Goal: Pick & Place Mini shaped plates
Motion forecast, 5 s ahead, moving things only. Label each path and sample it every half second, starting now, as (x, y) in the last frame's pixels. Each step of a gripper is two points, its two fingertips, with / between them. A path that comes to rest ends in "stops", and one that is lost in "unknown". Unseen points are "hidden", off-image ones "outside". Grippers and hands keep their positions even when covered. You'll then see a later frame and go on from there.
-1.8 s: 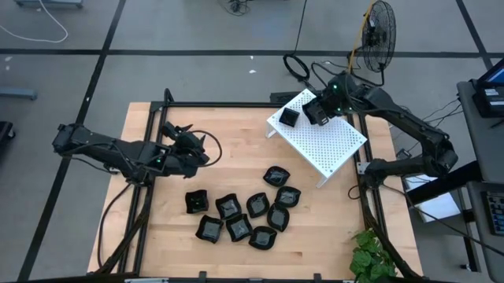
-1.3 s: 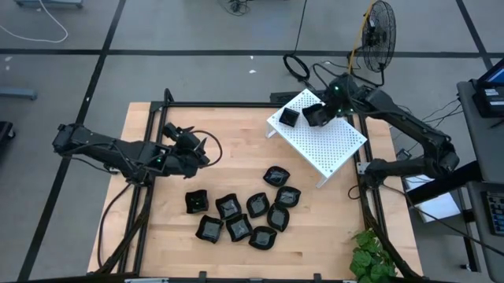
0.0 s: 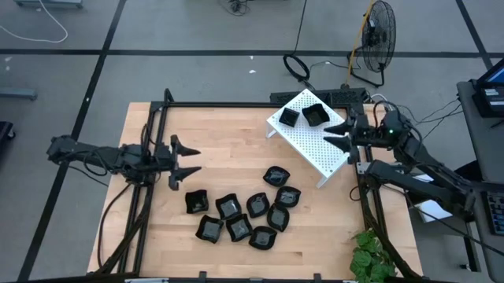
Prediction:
black square mini plate: (197, 201) (197, 201) (197, 201) (197, 201) (197, 201) (197, 201) (197, 201) (198, 201) (201, 202) (207, 198) (214, 192)
robot's left gripper: (202, 153)/(202, 167) (201, 150)/(202, 165) (202, 155)/(201, 169) (206, 157)/(206, 171) (205, 155)/(205, 170) (205, 154)/(205, 169) (206, 180)/(207, 191) (193, 186)/(196, 197) (197, 191)/(198, 195) (200, 193)/(200, 195) (213, 183)/(213, 183)
robot's right gripper: (324, 136)/(324, 129) (336, 156)/(332, 148) (337, 156)/(333, 149) (348, 169)/(341, 162) (352, 183)/(345, 177) (348, 184)/(342, 177) (348, 184)/(342, 177) (343, 185)/(338, 177) stops

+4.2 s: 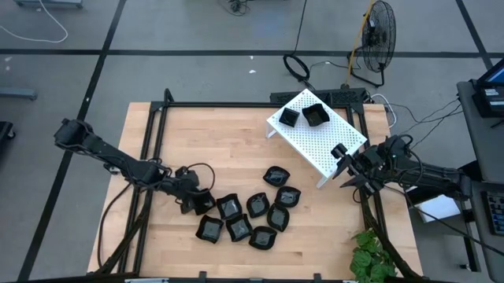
black square mini plate: (202, 202) (209, 196) (220, 177) (238, 136) (246, 133) (247, 134) (248, 140) (272, 126) (302, 106) (310, 107) (313, 110)
robot's left gripper: (200, 192)/(201, 195) (201, 192)/(201, 193) (220, 169)/(220, 170) (233, 129)/(233, 129) (243, 128)/(243, 129) (243, 128)/(243, 129) (247, 134)/(248, 136) (217, 124)/(224, 131) (198, 131)/(206, 142) stops
robot's right gripper: (343, 185)/(338, 178) (343, 185)/(337, 178) (341, 181)/(335, 174) (300, 146)/(300, 136) (257, 143)/(262, 131) (253, 138)/(256, 129) (255, 132)/(255, 132) (270, 117)/(270, 117) (310, 96)/(310, 96) (317, 97)/(317, 97) (318, 100)/(318, 100)

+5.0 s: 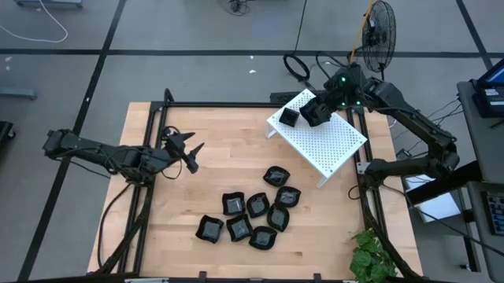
robot's left gripper: (196, 133)/(205, 143) (196, 133)/(205, 143) (198, 135)/(206, 146) (199, 135)/(206, 146) (200, 134)/(208, 145) (200, 134)/(208, 145) (200, 134)/(208, 145) (200, 134)/(208, 144) (200, 134)/(208, 144) (215, 161)/(218, 173) (230, 188)/(230, 201)
robot's right gripper: (318, 100)/(318, 100) (319, 99)/(319, 99) (319, 96)/(323, 94) (326, 98)/(328, 94) (325, 118)/(326, 114) (324, 130)/(324, 126) (324, 150)/(323, 146) (327, 158)/(326, 153) (332, 159)/(330, 155) stops

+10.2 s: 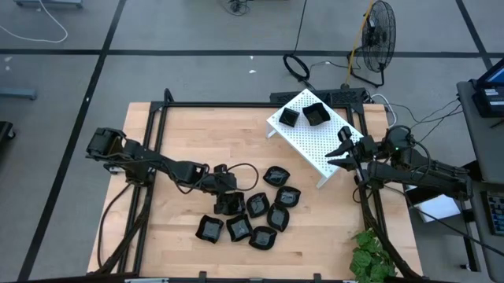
black square mini plate: (233, 204) (233, 204) (233, 204) (233, 204) (233, 204) (233, 203) (234, 202) (235, 201) (235, 177) (235, 147) (234, 129)
robot's left gripper: (235, 187)/(235, 199) (234, 188)/(235, 199) (234, 187)/(234, 199) (234, 186)/(234, 198) (233, 186)/(234, 198) (233, 189)/(233, 196) (232, 191)/(232, 194) (231, 190)/(231, 194) (232, 186)/(232, 187) (229, 141)/(229, 141) (226, 117)/(226, 117)

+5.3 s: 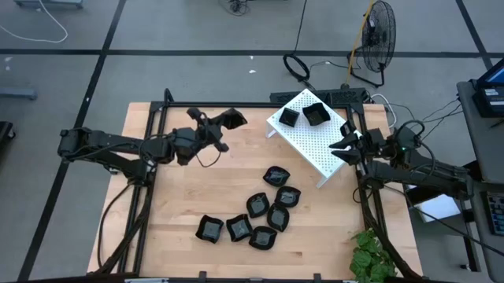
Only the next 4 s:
black square mini plate: (233, 119) (235, 120) (235, 120) (236, 123) (237, 125) (241, 126) (290, 105) (311, 106) (313, 110)
robot's left gripper: (226, 114)/(226, 114) (229, 115)/(229, 115) (229, 114)/(229, 115) (231, 116)/(231, 116) (232, 117)/(232, 118) (226, 116)/(234, 128) (206, 117)/(216, 128) (208, 120)/(216, 130) (209, 122)/(218, 132)
robot's right gripper: (335, 150)/(333, 145) (298, 137)/(298, 131) (247, 125)/(253, 112) (242, 125)/(245, 117) (246, 117)/(246, 116) (250, 116)/(250, 116) (299, 95)/(299, 95) (323, 102)/(323, 102) (322, 105)/(322, 105)

